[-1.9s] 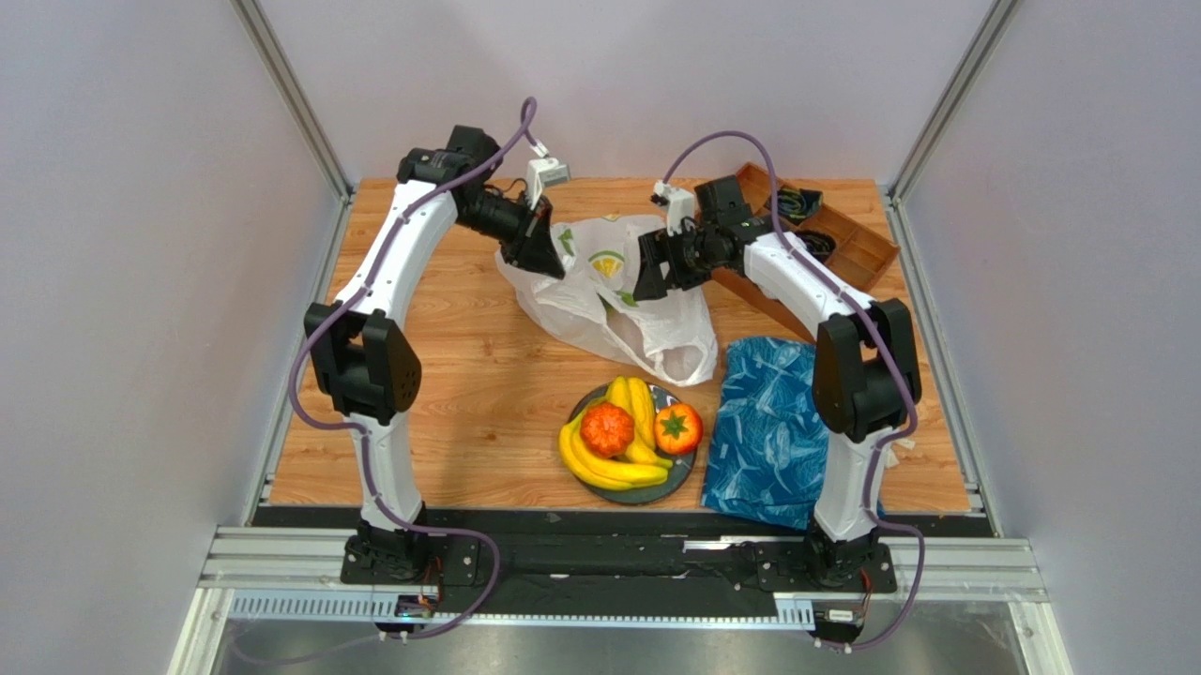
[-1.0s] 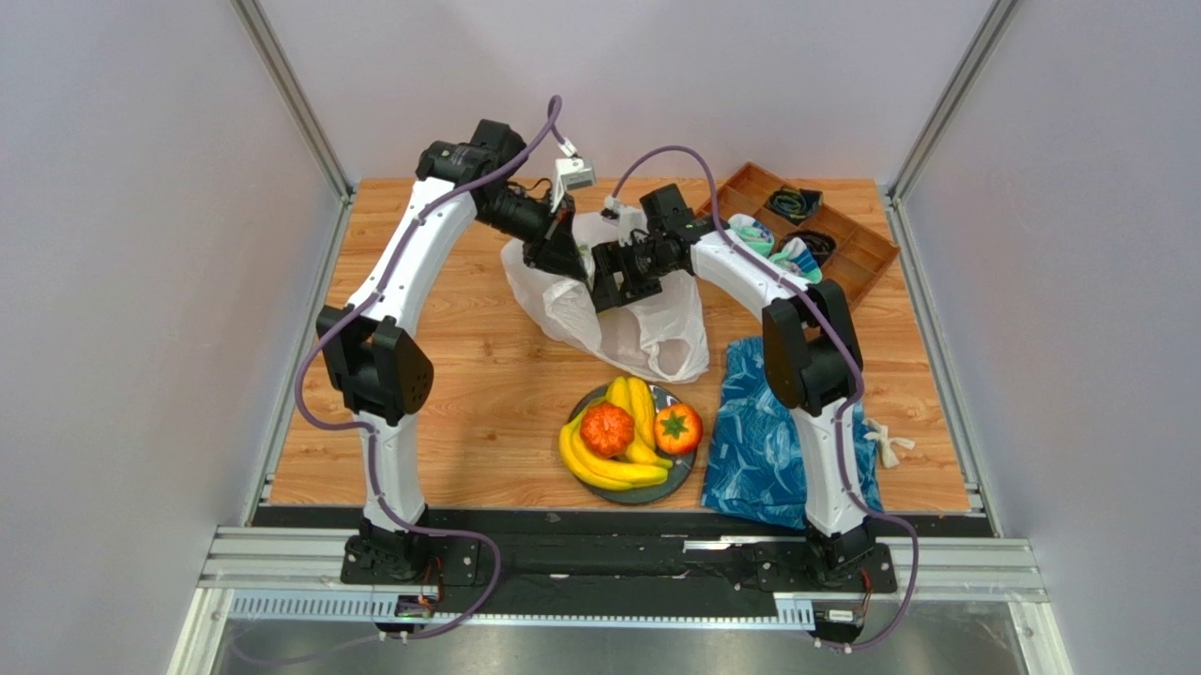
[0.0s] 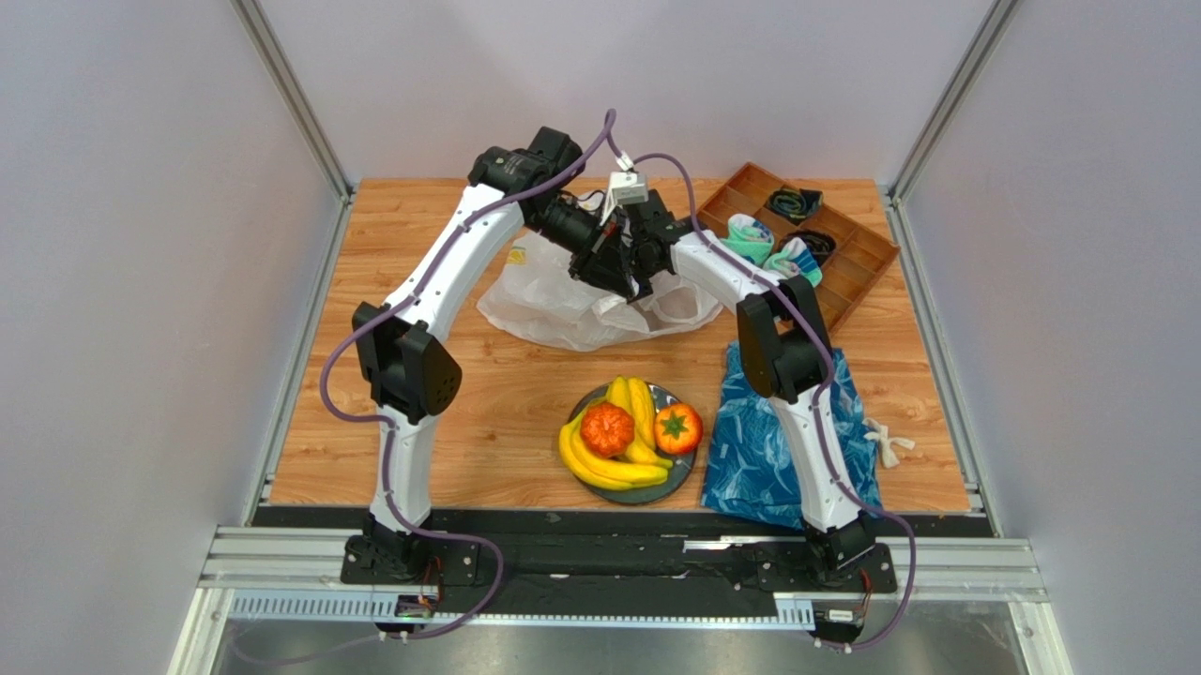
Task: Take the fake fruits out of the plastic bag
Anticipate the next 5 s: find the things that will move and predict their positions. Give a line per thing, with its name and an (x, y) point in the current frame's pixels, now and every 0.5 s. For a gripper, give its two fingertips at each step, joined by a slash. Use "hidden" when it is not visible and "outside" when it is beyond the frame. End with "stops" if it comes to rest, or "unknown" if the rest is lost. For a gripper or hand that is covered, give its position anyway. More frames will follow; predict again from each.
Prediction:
white plastic bag with lemon print: (597, 292) (597, 289) (595, 289) (595, 289) (615, 272) (619, 268) (617, 272) (612, 267) stops
robot's left gripper: (636, 296)/(636, 296) (622, 286)/(622, 286) (599, 289)/(599, 289) (589, 304)/(589, 304) (539, 326)/(539, 326) (554, 286)/(554, 286) (579, 285)/(579, 285) (592, 281)/(592, 281) (596, 286)/(596, 286) stops
robot's right gripper: (590, 312)/(613, 306) (623, 307)/(636, 301) (652, 305)/(676, 294) (596, 307)/(629, 291) (652, 303)/(688, 291) (648, 306)/(685, 286) (634, 297)/(639, 269) (628, 325)/(611, 297) (615, 310)/(593, 281) (604, 276)/(584, 250) (620, 286)/(616, 282)

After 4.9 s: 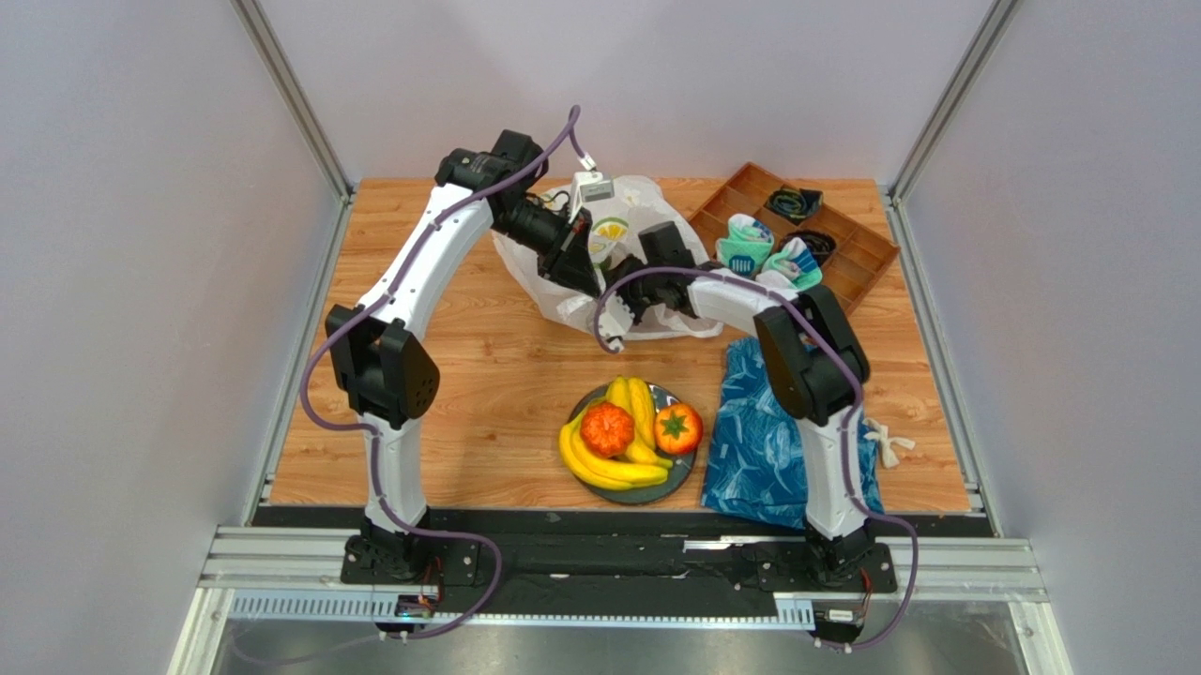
robot's left gripper: (602, 294)/(602, 294) (603, 281)/(603, 281) (602, 283)/(602, 283) (604, 284)/(604, 284) (604, 287)/(604, 287) (607, 289)/(607, 289) (607, 289)/(607, 289) (602, 246)/(602, 246) (603, 223)/(603, 223) (601, 294)/(601, 294) (598, 293)/(598, 293)
robot's right gripper: (609, 280)/(606, 276) (646, 291)/(639, 278) (650, 301)/(632, 277) (657, 315)/(636, 292) (632, 312)/(611, 289) (621, 307)/(613, 300) (629, 321)/(622, 312) (623, 340)/(632, 304) (590, 333)/(611, 320) (659, 280)/(694, 282) (614, 284)/(648, 281)

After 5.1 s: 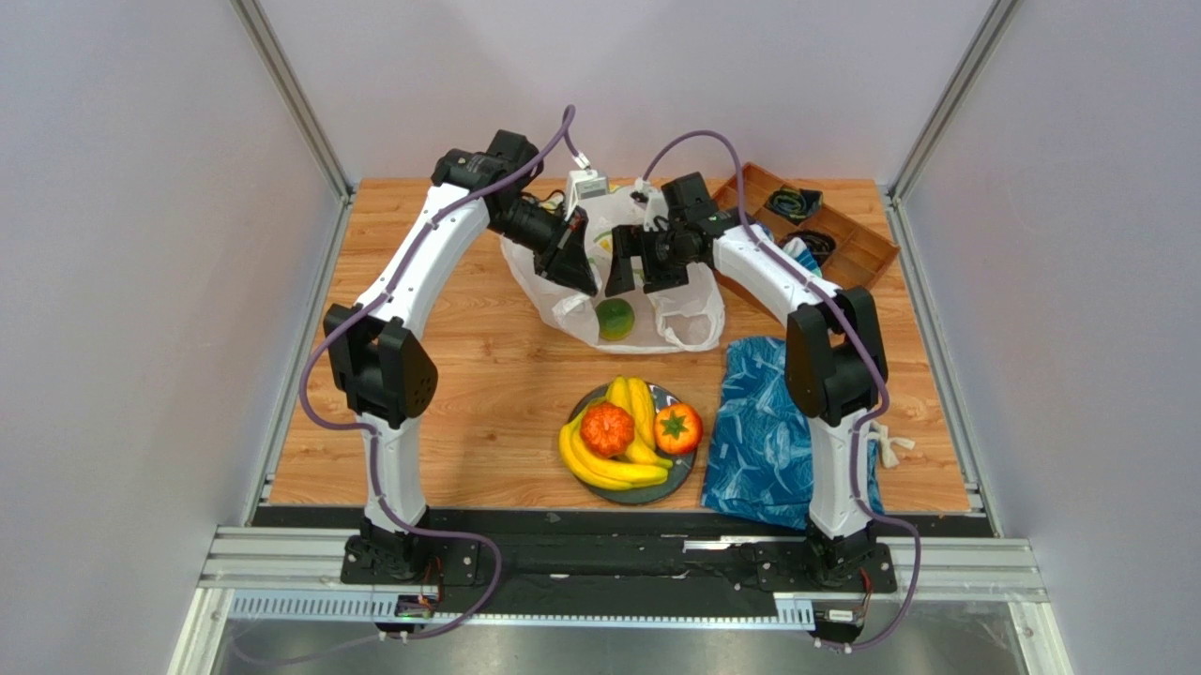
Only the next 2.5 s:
green fake fruit: (614, 319) (618, 316) (636, 310) (651, 390) (646, 421) (646, 426)
robot's right gripper: (609, 292)/(645, 289) (597, 315)/(636, 309) (616, 300)/(645, 288) (646, 398)/(653, 367) (651, 441)/(646, 407) (654, 447)/(649, 400)

